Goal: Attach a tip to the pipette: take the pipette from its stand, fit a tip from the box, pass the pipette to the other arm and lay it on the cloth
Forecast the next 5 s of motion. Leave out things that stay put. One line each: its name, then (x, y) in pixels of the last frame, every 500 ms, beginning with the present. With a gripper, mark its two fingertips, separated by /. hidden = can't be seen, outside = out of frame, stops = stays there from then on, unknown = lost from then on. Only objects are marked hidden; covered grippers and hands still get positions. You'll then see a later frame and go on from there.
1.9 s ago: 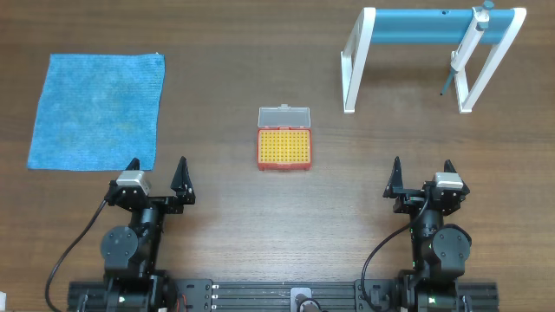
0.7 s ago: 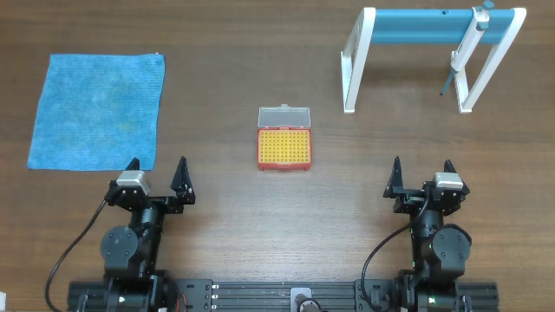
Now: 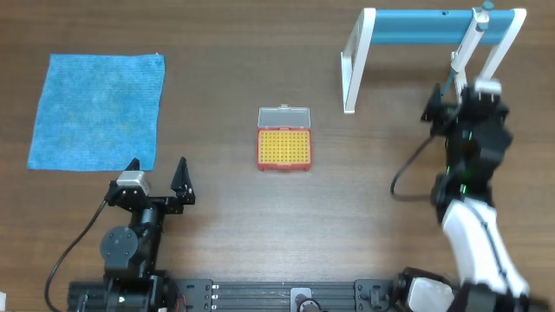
white and blue pipette: (468, 45) (468, 45) (442, 55) (398, 73) (355, 90) (284, 111) stops
right gripper: (437, 84)/(486, 86) (432, 62)/(479, 64) (407, 60)/(448, 61) (368, 73)/(399, 71) (330, 85)/(350, 81) (266, 121)/(284, 116) stops

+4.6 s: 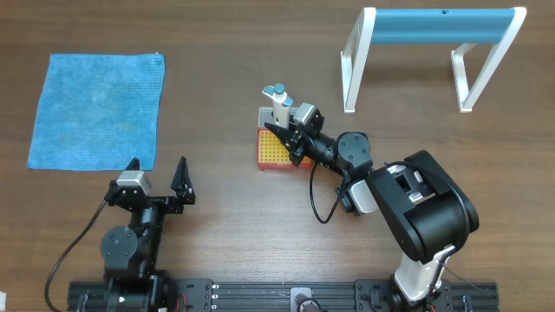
white and blue pipette: (281, 113) (281, 113) (281, 113) (282, 115) (286, 120) (291, 129) (295, 133) (295, 129) (295, 130) (283, 140) (243, 142)
yellow pipette tip: hidden hidden hidden hidden hidden (315, 205) (312, 212) (310, 211) (310, 211) (304, 222) (271, 223)
left gripper: (136, 158)/(183, 156) (136, 158)/(183, 156) (136, 158)/(183, 156) (136, 158)/(183, 156) (136, 158)/(183, 156) (136, 158)/(183, 156) (147, 157)/(191, 158) (193, 168)/(204, 164) (176, 127)/(183, 119) (232, 131)/(239, 134) (236, 125)/(246, 137)
right gripper: (264, 124)/(282, 119) (264, 125)/(282, 120) (265, 127)/(282, 120) (266, 127)/(283, 121) (271, 138)/(287, 132) (280, 157)/(293, 149) (281, 161)/(295, 153) (280, 158)/(294, 150) (279, 158)/(294, 150) (270, 171)/(284, 161) (273, 184)/(287, 176)

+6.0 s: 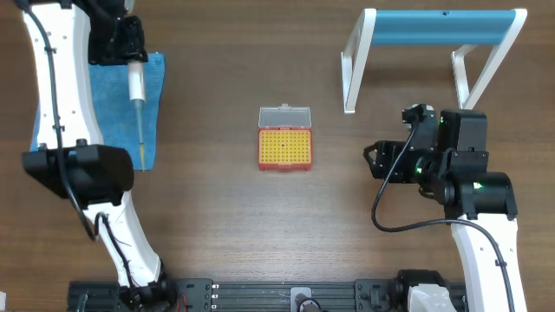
white and blue pipette: (136, 77) (93, 88) (93, 99) (90, 103) stops
yellow pipette tip: (142, 156) hidden hidden hidden (78, 161) stops
left gripper: (127, 57)/(145, 57) (85, 74)/(104, 74) (88, 81)/(107, 81) (58, 63)/(95, 67) (66, 159)/(132, 158) (98, 170)/(167, 178) (125, 149)/(179, 157) (134, 156)/(182, 158) stops
right gripper: (364, 152)/(375, 170) (369, 153)/(378, 172) (367, 144)/(377, 164) (373, 127)/(382, 158) (376, 186)/(405, 192) (376, 223)/(416, 213) (376, 224)/(415, 214) (376, 224)/(415, 214) (380, 206)/(419, 198) (386, 176)/(426, 172) (390, 159)/(430, 157)

